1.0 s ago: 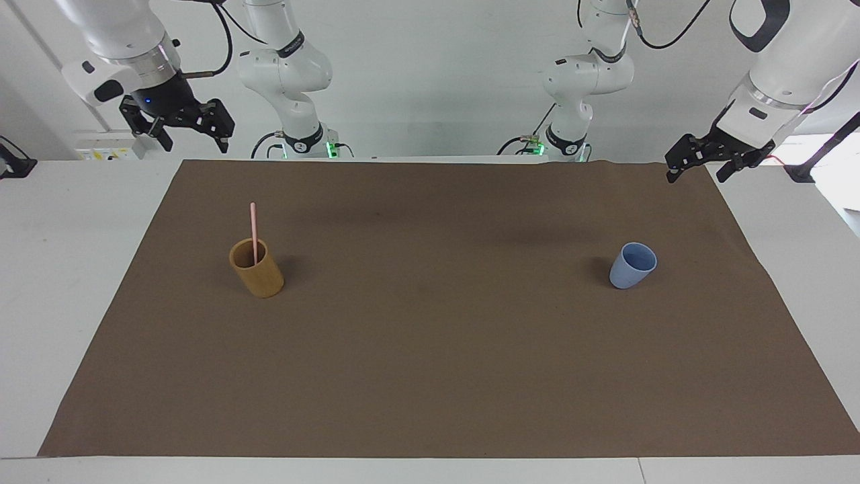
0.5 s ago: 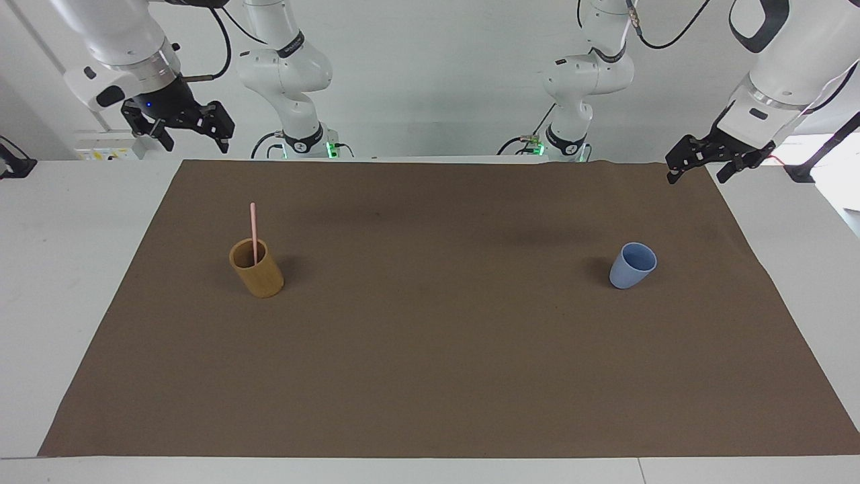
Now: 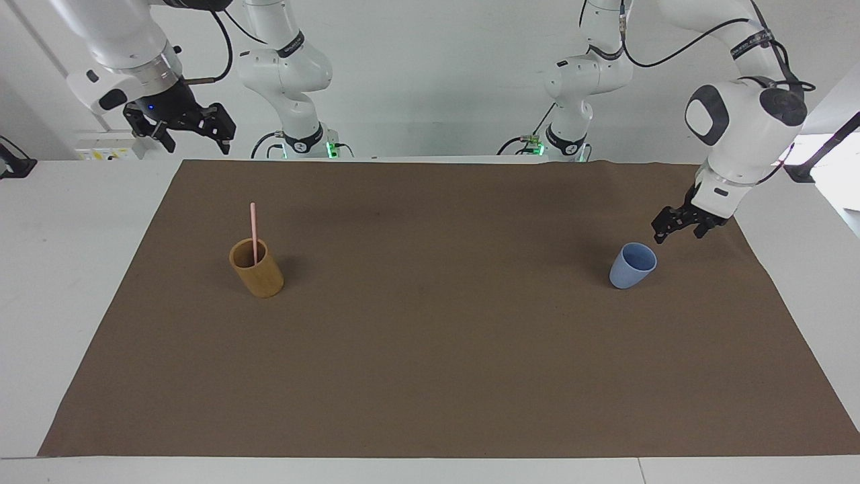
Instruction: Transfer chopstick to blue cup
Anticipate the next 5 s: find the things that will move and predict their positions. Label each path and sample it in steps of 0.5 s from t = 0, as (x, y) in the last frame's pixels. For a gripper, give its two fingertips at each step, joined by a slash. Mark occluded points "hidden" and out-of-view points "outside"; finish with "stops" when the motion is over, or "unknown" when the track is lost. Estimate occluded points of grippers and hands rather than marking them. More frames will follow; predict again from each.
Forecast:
pink chopstick: (255, 246) (255, 246) (255, 246) (255, 246) (256, 247) (254, 249) (276, 218) (410, 204) (481, 206) (481, 221) (474, 221)
blue cup: (633, 265) (633, 265) (628, 267) (511, 256) (476, 253) stops
robot's left gripper: (661, 239)/(698, 233) (647, 253)/(680, 247) (646, 259)/(650, 258) (523, 249)/(524, 248) (486, 245)/(488, 244) (478, 247)/(502, 236) (586, 231)/(614, 212) (667, 201)/(709, 192) (663, 195)/(708, 191) (665, 195)/(710, 191) (650, 193)/(696, 192)
robot's right gripper: (175, 150)/(225, 152) (202, 196)/(248, 195) (229, 228)/(268, 227) (242, 231)/(273, 229) (254, 229)/(266, 228) (248, 222)/(251, 222) (248, 179)/(253, 178) (419, 157)/(423, 157) (487, 167)/(490, 168) (490, 176)/(493, 177) (480, 177)/(484, 178)

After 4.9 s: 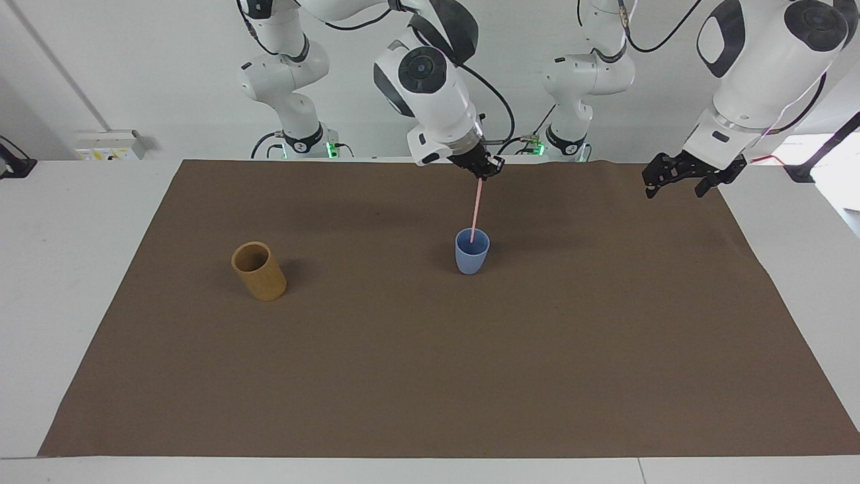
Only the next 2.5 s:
robot's right gripper: (482, 177)/(485, 178) (473, 180)/(482, 183) (420, 200)/(457, 209) (284, 209)/(330, 213) (155, 135)/(210, 139) (164, 144)/(216, 144)

